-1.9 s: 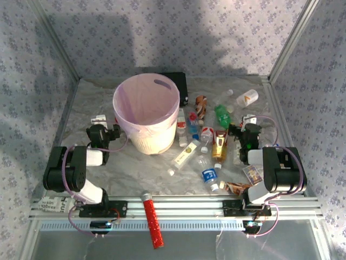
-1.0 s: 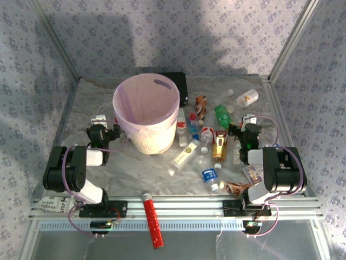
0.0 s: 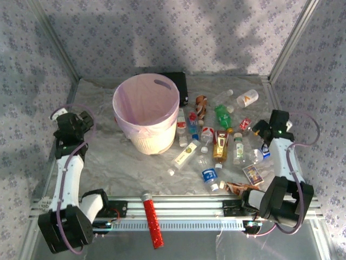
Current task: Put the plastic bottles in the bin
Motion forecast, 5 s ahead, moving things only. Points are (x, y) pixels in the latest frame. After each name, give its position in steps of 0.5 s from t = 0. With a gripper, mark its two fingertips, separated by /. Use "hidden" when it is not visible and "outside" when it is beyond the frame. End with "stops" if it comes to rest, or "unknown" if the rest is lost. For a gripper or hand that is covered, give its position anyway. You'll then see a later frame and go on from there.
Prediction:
clear bottle with blue label and blue cap: (261, 154) (260, 154) (260, 153) (256, 149) (256, 148) (256, 148) (256, 148) (256, 148) (252, 133) (223, 87) (166, 84)
robot's left gripper: (65, 129)/(83, 116) (83, 107)/(98, 96) (111, 109)/(125, 101) (114, 108)/(126, 102) (117, 109)/(127, 104) stops
robot's right gripper: (260, 129)/(275, 143) (257, 140)/(269, 155) (256, 143)/(266, 156) (255, 140)/(263, 150) (246, 106)/(257, 113) (256, 128)/(271, 142) (250, 137)/(264, 150) (252, 142)/(261, 151) (252, 130)/(260, 137) (220, 79)/(229, 82) (153, 82)/(163, 81)

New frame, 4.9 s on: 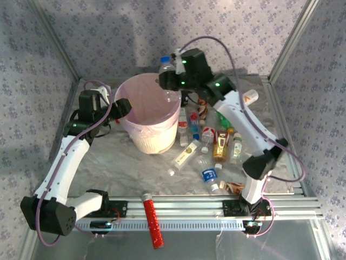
clear bottle with blue label and blue cap: (169, 80) (158, 99) (146, 117) (140, 120) stops
clear bottle with green and white label: (236, 149) hidden hidden hidden (236, 149) (236, 149) (238, 149) (240, 139) (226, 105) (183, 85) (153, 97)
robot's right gripper: (162, 79)/(172, 78) (147, 105)/(158, 101) (142, 112)/(157, 105) (144, 103)/(163, 94) (213, 102)/(235, 104) (234, 146)/(250, 153) (231, 147)/(246, 155) (235, 145)/(246, 150) (229, 103)/(241, 107) (172, 84)/(183, 82) (149, 103)/(159, 99)

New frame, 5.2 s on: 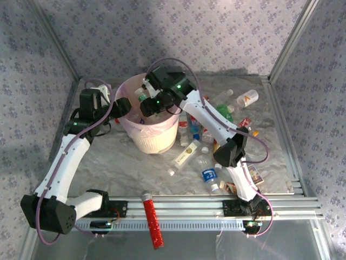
clear bottle with green and white label: (148, 105) (150, 121) stops
gold and red labelled bottle: (221, 148) (221, 148) (221, 148) (221, 148) (221, 148) (221, 148) (222, 140) (220, 119) (212, 97) (175, 86) (151, 99)
robot's right gripper: (146, 111)/(156, 107) (142, 118)/(159, 109) (142, 108)/(160, 99) (183, 97)/(204, 91) (215, 127)/(235, 130) (212, 147)/(230, 150) (216, 149)/(229, 152) (219, 136)/(231, 139) (210, 96)/(222, 97) (163, 83)/(174, 80) (146, 102)/(156, 99)

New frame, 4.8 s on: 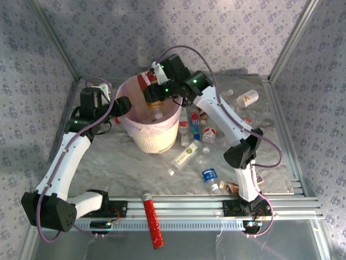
gold and red labelled bottle: (151, 94) (150, 109) (151, 119) stops
clear bottle with blue label and white cap: (208, 172) (208, 172) (208, 172) (208, 172) (208, 172) (208, 172) (209, 172) (211, 167) (212, 142) (205, 105) (185, 108)
robot's right gripper: (147, 96)/(156, 93) (145, 114)/(157, 109) (143, 116)/(159, 110) (141, 102)/(159, 95) (182, 108)/(202, 103) (200, 164)/(219, 162) (199, 172)/(215, 170) (202, 170)/(215, 169) (205, 142)/(217, 142) (193, 89)/(206, 88) (154, 84)/(167, 81)

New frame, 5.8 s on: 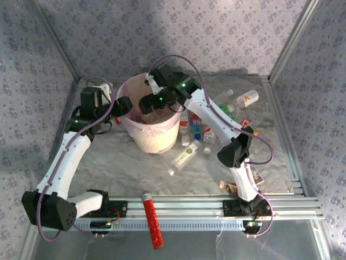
brown coffee bottle: (239, 188) (239, 188) (239, 188) (239, 188) (239, 188) (239, 189) (239, 190) (239, 192) (237, 193) (232, 193) (232, 193)
robot's left gripper: (119, 106)/(130, 102) (119, 106)/(130, 102) (119, 106)/(130, 102) (120, 105)/(131, 101) (121, 103)/(132, 100) (120, 103)/(131, 100) (120, 103)/(131, 100) (121, 103)/(132, 100) (122, 103)/(132, 100) (122, 102)/(133, 99) (125, 99)/(135, 97)
robot's right gripper: (144, 108)/(159, 102) (143, 107)/(161, 100) (179, 99)/(201, 95) (224, 158)/(246, 165) (221, 179)/(242, 185) (221, 177)/(241, 183) (205, 170)/(225, 174) (218, 177)/(238, 187) (210, 178)/(229, 185) (195, 173)/(216, 178) (212, 191)/(233, 199)

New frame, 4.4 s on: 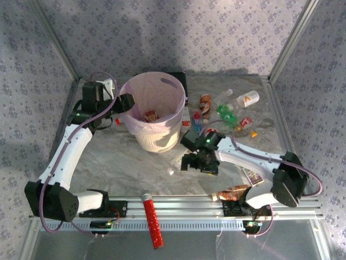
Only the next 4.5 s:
brown coffee bottle: (232, 193) (232, 193) (233, 191) (223, 178) (219, 169) (219, 129) (183, 77) (152, 93) (150, 115) (148, 116)
robot's left gripper: (122, 103)/(132, 100) (125, 100)/(135, 97) (124, 99)/(135, 97) (124, 100)/(134, 97) (119, 101)/(130, 98) (117, 103)/(127, 100) (118, 104)/(128, 100) (111, 100)/(128, 95) (95, 95)/(111, 88) (112, 106)/(127, 102)
robot's right gripper: (187, 170)/(208, 173) (212, 191)/(234, 198) (214, 189)/(232, 200) (211, 181)/(227, 186) (214, 177)/(223, 179) (216, 137)/(224, 139) (178, 87)/(185, 87) (150, 102)/(157, 101) (146, 108)/(161, 105) (169, 90)/(187, 88)

